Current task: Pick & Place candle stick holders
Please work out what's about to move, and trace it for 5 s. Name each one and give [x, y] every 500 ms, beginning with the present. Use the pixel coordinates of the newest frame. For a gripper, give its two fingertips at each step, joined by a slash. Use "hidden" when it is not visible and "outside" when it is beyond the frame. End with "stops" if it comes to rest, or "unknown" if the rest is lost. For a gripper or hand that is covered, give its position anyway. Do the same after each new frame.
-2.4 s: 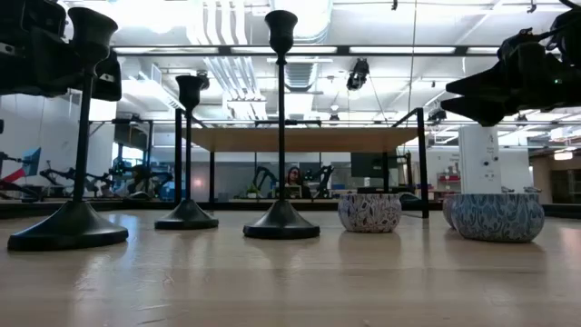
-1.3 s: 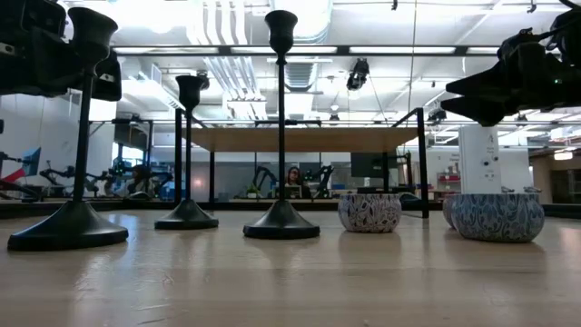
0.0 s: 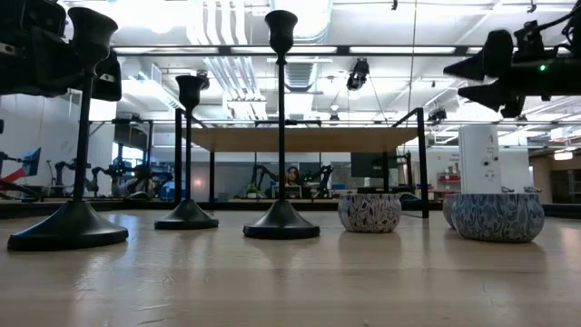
robot's left gripper: [112, 61]/[112, 61] [112, 61]/[112, 61] [116, 64]/[115, 64] [120, 35]/[120, 35] outside [140, 4]/outside [145, 103]/[138, 95] [143, 133]/[133, 127] [158, 131]/[148, 127] [174, 141]/[164, 138] [186, 142]/[178, 139]
robot's right gripper: [444, 70]/[455, 90] [456, 41]/[455, 79] stops

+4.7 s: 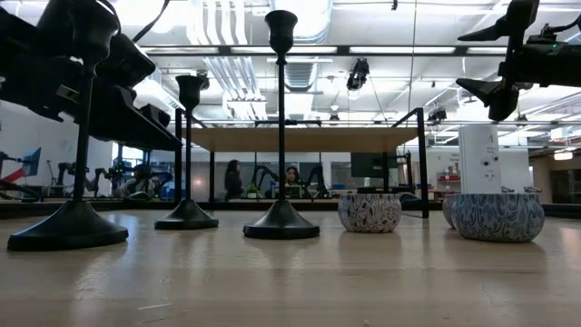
short black candlestick holder: [188, 156] [188, 156] [188, 156] [190, 153] [201, 141] [221, 113] [240, 68] [251, 40] [264, 41] [282, 55] [297, 70]
robot's left gripper: [181, 141]/[171, 138] [191, 145]/[183, 142] [198, 145]/[193, 144] [197, 144]/[196, 144] [206, 133]/[206, 133] [227, 102]/[227, 102] [245, 59]/[245, 59] [256, 33]/[256, 33] [270, 20]/[270, 19] [296, 36]/[296, 35] [297, 67]/[298, 67]

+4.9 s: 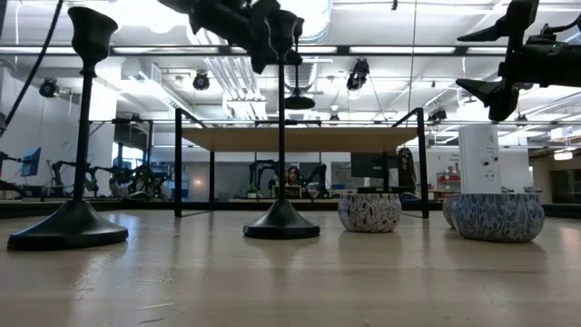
short black candlestick holder: [297, 66] [297, 85] [294, 95] [295, 100] [296, 104] stops
robot's left gripper: [297, 61]/[297, 61] [296, 79]/[297, 79] [294, 90]/[294, 89] [296, 86]/[296, 86] [295, 98]/[296, 98] [298, 100]/[298, 100] [299, 102]/[299, 102] [298, 103]/[298, 102] [297, 105]/[298, 103] [294, 102]/[294, 100] [266, 101]/[266, 99]

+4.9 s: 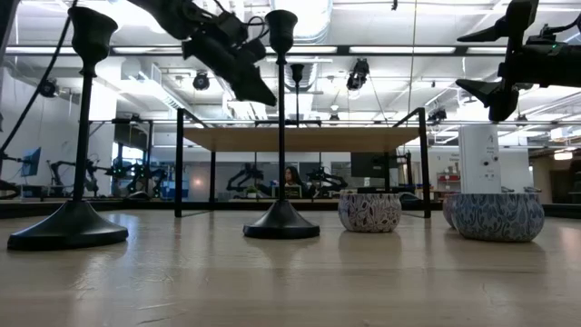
robot's left gripper: [272, 100]/[272, 99] [239, 96]/[237, 92] [233, 37]/[226, 25] [243, 43]/[235, 32] [241, 59]/[231, 48] [238, 71]/[224, 62] [260, 100]/[247, 92] [272, 102]/[256, 94] [278, 108]/[263, 102] [286, 97]/[271, 91] [285, 93]/[270, 87]

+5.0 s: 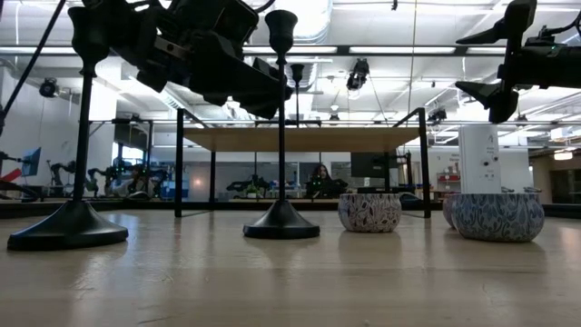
tall black candlestick holder: [281, 129] [281, 129] [281, 128] [287, 124] [291, 106] [274, 77] [253, 46] [244, 40] [242, 51] [246, 62] [250, 78]
robot's left gripper: [285, 93]/[270, 87] [287, 98]/[277, 95] [283, 97]/[283, 97] [286, 97]/[285, 96] [296, 80]/[295, 80] [274, 49]/[274, 49] [251, 18]/[250, 18] [244, 11]/[244, 11] [239, 29]/[239, 29] [247, 45]/[247, 45] [250, 67]/[250, 67]

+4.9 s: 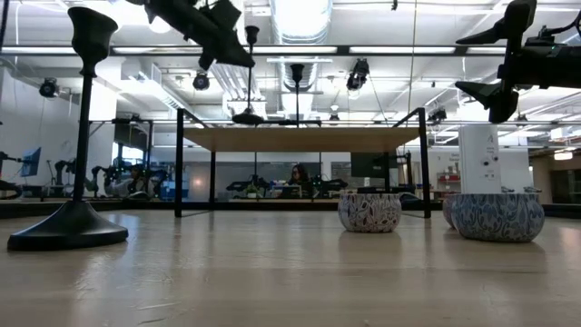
tall black candlestick holder: [250, 77] [250, 79] [247, 84] [242, 90] [242, 93] [245, 97] stops
robot's left gripper: [251, 62]/[251, 62] [250, 67]/[250, 67] [247, 70]/[247, 69] [243, 73]/[243, 73] [242, 78]/[242, 78] [247, 84]/[247, 83] [248, 83]/[248, 83] [247, 85]/[248, 84] [247, 85]/[248, 84] [241, 87]/[244, 85] [214, 71]/[217, 68]

